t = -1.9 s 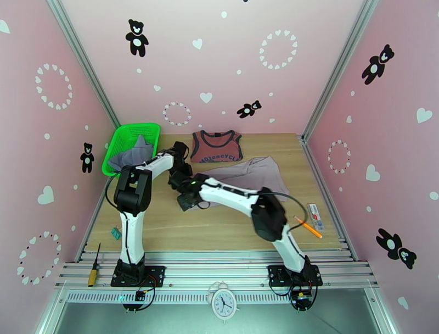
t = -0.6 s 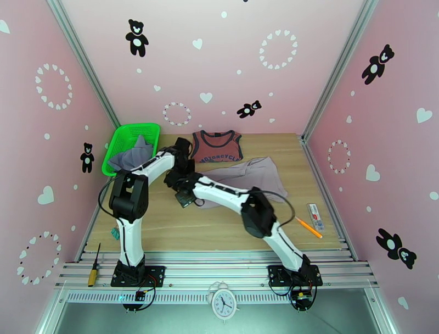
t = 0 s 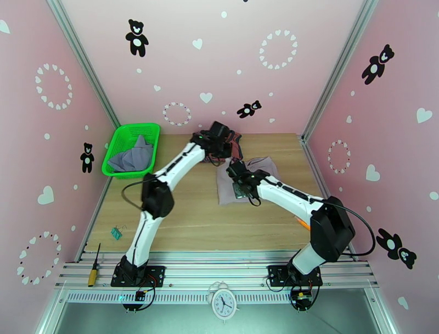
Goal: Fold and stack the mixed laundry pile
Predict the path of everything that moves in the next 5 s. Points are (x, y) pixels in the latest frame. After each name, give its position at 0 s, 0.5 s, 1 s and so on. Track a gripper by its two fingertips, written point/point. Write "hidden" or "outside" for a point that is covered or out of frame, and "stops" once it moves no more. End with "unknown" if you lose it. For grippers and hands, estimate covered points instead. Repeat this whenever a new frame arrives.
light mauve garment: (248, 181) (249, 181) (250, 181) (250, 181) (250, 181) (251, 181) (250, 183) (250, 183) (244, 198) (239, 211) (237, 214)
left gripper: (227, 159)/(229, 158) (234, 159)/(236, 158) (236, 159)/(239, 158) (211, 163)/(219, 161) (215, 171)/(221, 169) (220, 179)/(224, 177) (217, 180)/(220, 179) (232, 200)/(235, 199) (219, 199)/(222, 197) (196, 192)/(202, 191) (200, 195)/(208, 194)
right gripper: (239, 192)/(241, 190) (245, 192)/(247, 191) (248, 193)/(251, 191) (236, 188)/(244, 187) (239, 183)/(246, 182) (242, 178)/(249, 177) (253, 175)/(257, 175) (252, 188)/(255, 188) (235, 205)/(238, 205) (226, 205)/(232, 204) (231, 187)/(238, 186)

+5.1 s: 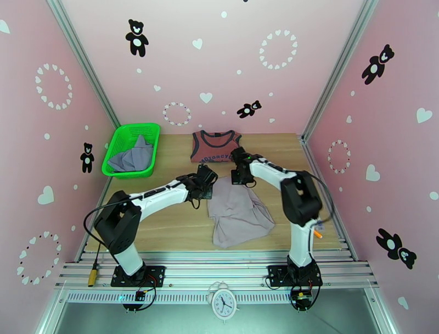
light mauve garment: (237, 214) (238, 211) (225, 194) (225, 194) (225, 194) (225, 194) (224, 193) (223, 192) (224, 185) (225, 181) (226, 179)
left gripper: (204, 197)/(212, 196) (216, 191)/(219, 190) (208, 176)/(211, 175) (193, 159)/(202, 158) (191, 169)/(201, 166) (193, 216)/(198, 207) (197, 219)/(200, 214) (201, 220)/(203, 217) (203, 201)/(204, 199) (203, 187)/(205, 184) (203, 176)/(206, 172)
right gripper: (233, 183)/(239, 182) (233, 181)/(235, 181) (233, 173)/(235, 173) (238, 159)/(246, 159) (248, 203)/(262, 171) (254, 221)/(249, 208) (250, 218)/(247, 212) (247, 211)/(246, 209) (247, 198)/(246, 196) (248, 188)/(246, 185) (249, 180)/(246, 175)

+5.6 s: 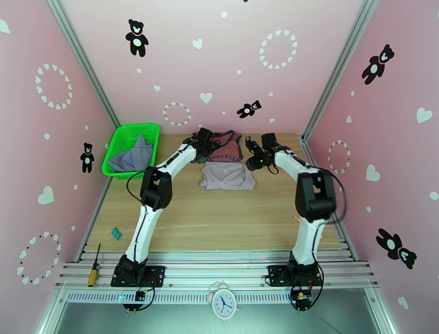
light mauve garment: (227, 176) (227, 176) (227, 176) (227, 175) (226, 176) (224, 175) (219, 153) (216, 145) stops
left gripper: (202, 162)/(207, 158) (196, 167)/(201, 161) (201, 171)/(204, 164) (211, 174)/(212, 168) (210, 176)/(210, 172) (207, 176)/(208, 173) (202, 153)/(203, 150) (201, 144)/(201, 141) (194, 134)/(195, 129) (185, 113)/(187, 104) (157, 123)/(159, 114)
right gripper: (250, 170)/(247, 163) (246, 173)/(244, 165) (242, 175)/(242, 167) (239, 176)/(239, 170) (237, 176)/(237, 173) (238, 176)/(238, 173) (235, 153)/(235, 151) (230, 147)/(230, 144) (235, 141)/(235, 136) (244, 129)/(245, 121) (244, 146)/(245, 136)

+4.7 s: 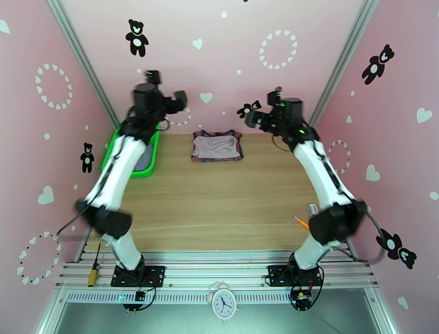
blue-grey cloth: (133, 157) (133, 157) (134, 157) (133, 154) (143, 160) (156, 170) (171, 180) (189, 191) (207, 202) (212, 205) (212, 205)
left gripper: (181, 105)/(184, 95) (146, 140)/(150, 134) (142, 156)/(147, 151) (139, 145)/(142, 143) (145, 143)/(148, 141) (154, 144)/(156, 142) (173, 153)/(176, 149) (199, 167)/(204, 161) (226, 182)/(231, 172) (199, 210)/(204, 199) (182, 239)/(187, 229)
right gripper: (248, 124)/(248, 115) (236, 164)/(236, 154) (229, 180)/(229, 171) (229, 183)/(229, 174) (233, 187)/(233, 177) (237, 191)/(237, 181) (242, 196)/(241, 185) (248, 200)/(246, 190) (254, 205)/(251, 195) (244, 194)/(240, 184) (241, 196)/(237, 186)

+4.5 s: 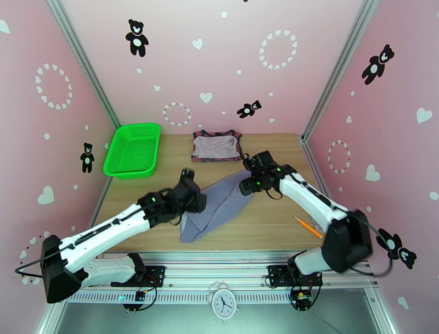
blue-grey cloth: (212, 205) (212, 205) (212, 205) (212, 205) (212, 205) (213, 204) (216, 201) (220, 199) (224, 196) stops
left gripper: (199, 210)/(204, 199) (182, 239)/(187, 230) (185, 230)/(190, 221) (184, 230)/(190, 223) (186, 232)/(190, 227) (190, 236)/(192, 233) (197, 236)/(199, 234) (204, 237)/(206, 234) (211, 238)/(213, 235) (219, 229)/(221, 226) (226, 219)/(228, 217)
right gripper: (244, 194)/(240, 184) (241, 196)/(237, 186) (248, 199)/(243, 190) (246, 198)/(242, 192) (246, 197)/(244, 194) (248, 197)/(247, 194) (251, 192)/(249, 190) (253, 188)/(252, 185) (255, 183)/(254, 180) (258, 179)/(256, 176) (260, 175)/(259, 172)

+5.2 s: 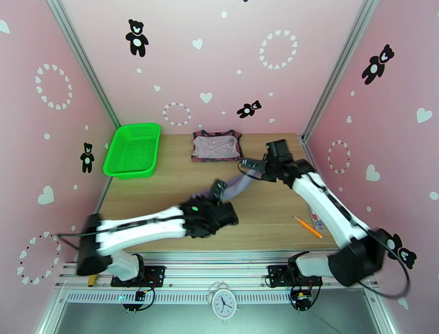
blue-grey cloth: (221, 195) (228, 188) (238, 198) (224, 208) (222, 203) (224, 195) (224, 203) (224, 208) stops
left gripper: (229, 216)/(231, 213) (182, 166)/(185, 164) (181, 167)/(184, 165) (183, 176)/(185, 173) (192, 169)/(194, 166) (197, 165)/(199, 163) (195, 191)/(197, 189) (188, 215)/(190, 213) (184, 226)/(187, 223) (187, 210)/(193, 206) (190, 209)/(197, 207)
right gripper: (261, 173)/(260, 170) (283, 164)/(281, 161) (302, 180)/(302, 177) (274, 184)/(273, 182) (261, 175)/(259, 172) (259, 167)/(257, 165) (261, 185)/(260, 183) (262, 207)/(260, 205) (261, 214)/(259, 210) (261, 217)/(257, 210) (258, 211)/(259, 208)

